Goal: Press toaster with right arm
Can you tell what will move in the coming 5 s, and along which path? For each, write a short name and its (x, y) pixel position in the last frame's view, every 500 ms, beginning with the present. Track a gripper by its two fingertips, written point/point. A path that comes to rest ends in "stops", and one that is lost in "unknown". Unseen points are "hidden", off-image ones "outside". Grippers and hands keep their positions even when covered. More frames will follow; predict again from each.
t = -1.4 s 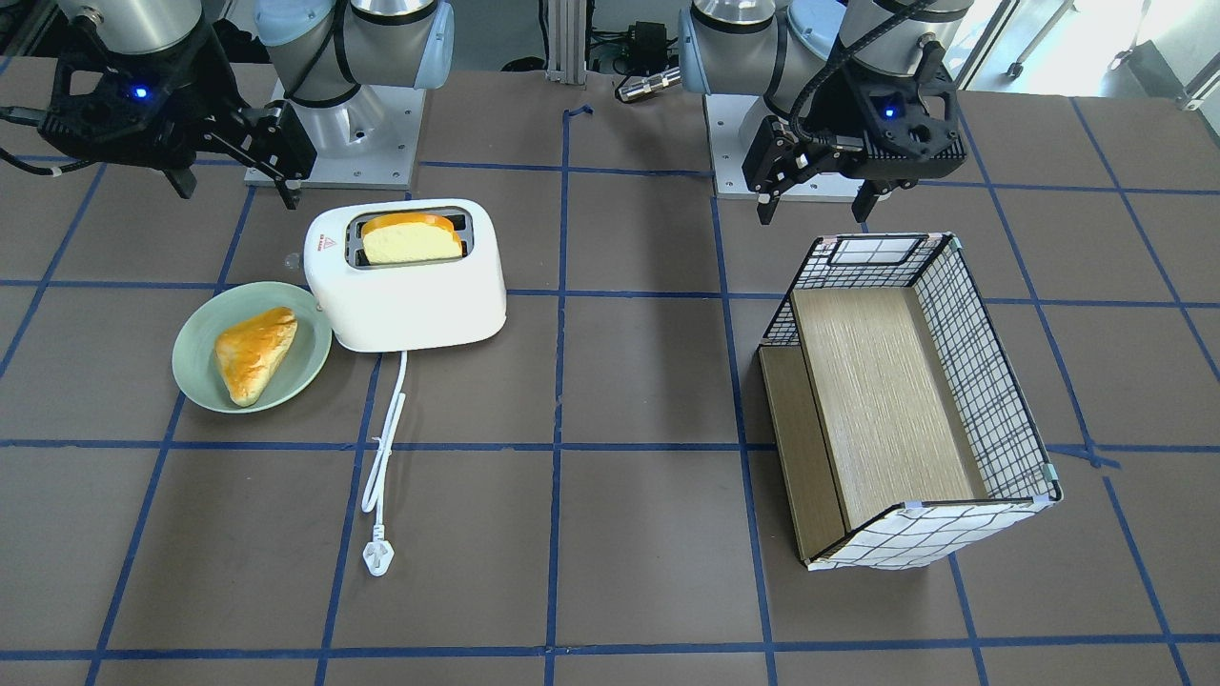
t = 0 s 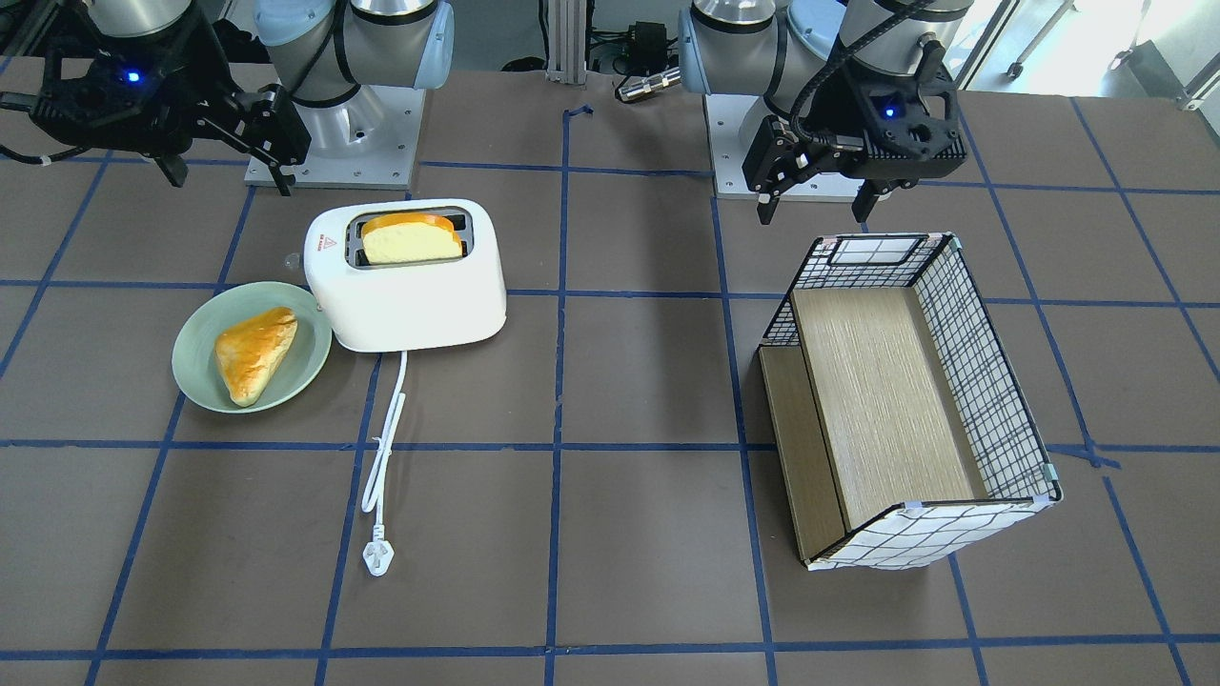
robot's right gripper: (286, 189)/(186, 181) (287, 193)/(189, 183) (277, 196)/(179, 191) (207, 205)/(182, 207) (197, 228)/(196, 228) (244, 246)/(244, 246) (283, 247)/(282, 247) (298, 247)/(297, 247) (297, 255)/(297, 255) (302, 264)/(302, 264) (304, 272)/(304, 272)

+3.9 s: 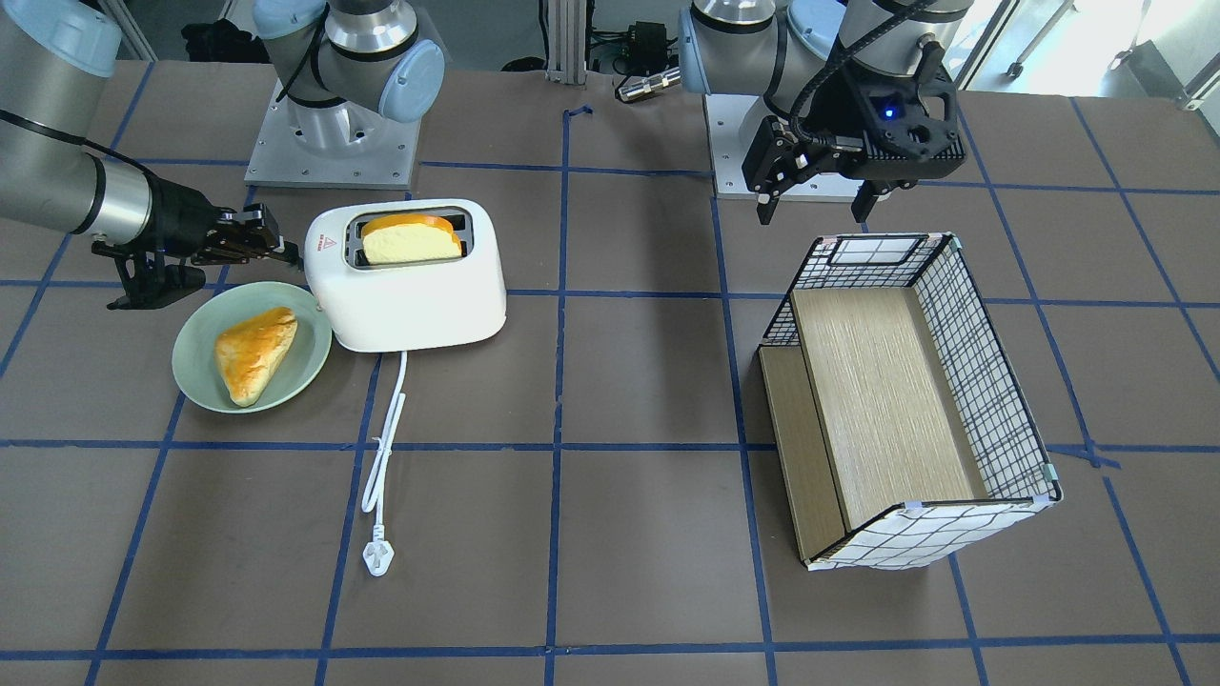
grey toaster lever: (294, 261) (296, 270) (299, 278) (301, 284) (297, 271) (294, 259) stops
robot's right gripper: (298, 254)/(297, 254) (302, 262)/(302, 262) (304, 271)/(304, 271) (302, 273)/(302, 274) (275, 268)/(270, 270) (251, 235)/(195, 248) (178, 199)/(106, 199) (192, 202)/(112, 189) (281, 211)/(193, 192) (317, 199)/(225, 181) (330, 209)/(239, 191)

